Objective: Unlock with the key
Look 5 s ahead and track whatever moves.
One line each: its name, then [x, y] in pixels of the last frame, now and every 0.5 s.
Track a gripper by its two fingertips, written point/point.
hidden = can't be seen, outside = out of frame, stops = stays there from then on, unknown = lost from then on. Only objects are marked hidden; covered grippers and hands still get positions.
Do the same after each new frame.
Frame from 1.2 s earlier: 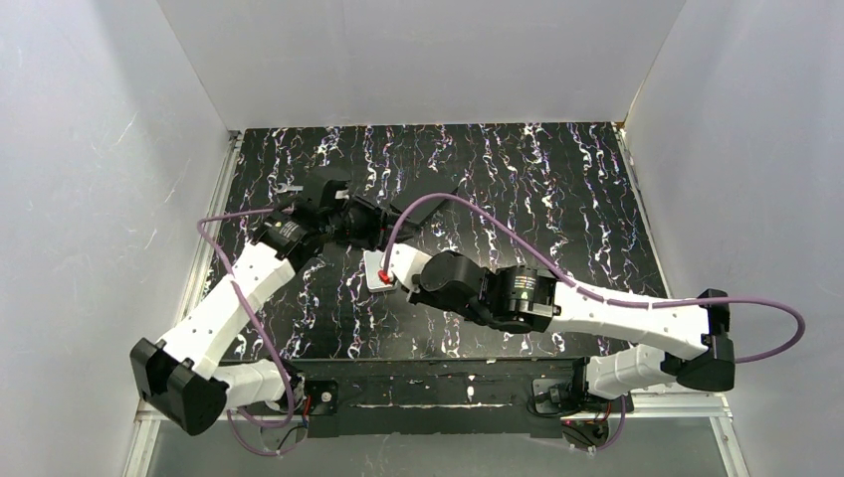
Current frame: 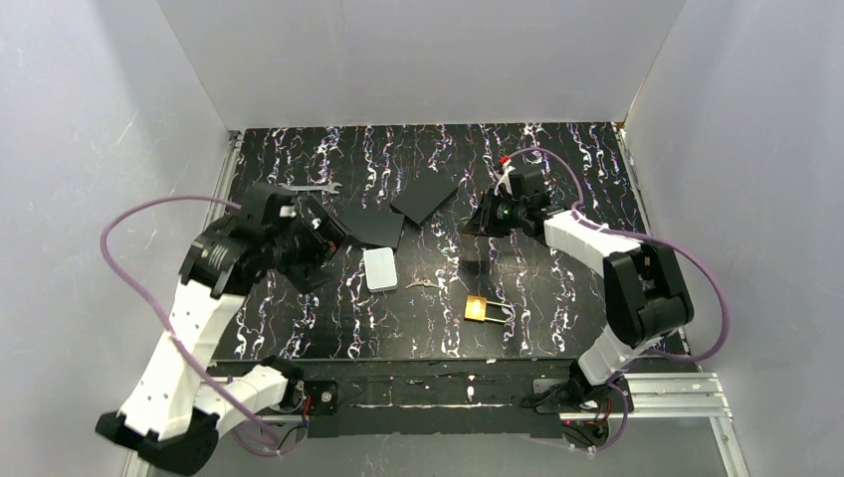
robot's left gripper: [333, 271]/[361, 241] [320, 270]/[353, 247] [312, 259]/[348, 238] [322, 249]/[359, 230] [334, 241]/[370, 232] [384, 261]/[418, 272] [358, 288]/[390, 292] [310, 305]/[344, 299] [300, 314]/[333, 306] stops
robot's right gripper: [464, 229]/[468, 230] [458, 235]/[461, 237] [449, 223]/[454, 228] [452, 213]/[476, 228] [482, 207]/[517, 214] [511, 253]/[549, 266] [473, 263]/[504, 254] [423, 286]/[436, 259] [420, 288]/[428, 264] [417, 282]/[423, 267] [419, 275]/[419, 275]

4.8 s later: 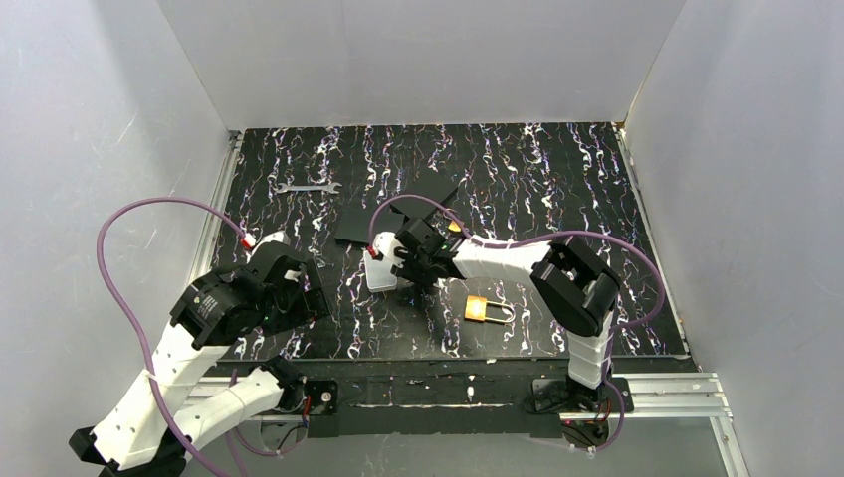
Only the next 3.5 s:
small metal keys: hidden [421, 289] [422, 289] [406, 258] [398, 241] [396, 235] [395, 231] [394, 228]
robot's left gripper: [299, 317]/[333, 309] [302, 315]/[334, 307] [314, 304]/[344, 296] [338, 259]/[365, 256] [374, 225]/[393, 222] [392, 212]/[394, 212] [395, 208]/[395, 208] [394, 198]/[416, 198]
robot's right gripper: [418, 280]/[422, 270] [419, 277]/[419, 277] [421, 275]/[421, 275] [406, 245]/[406, 245] [394, 226]/[394, 226] [395, 222]/[395, 222] stops

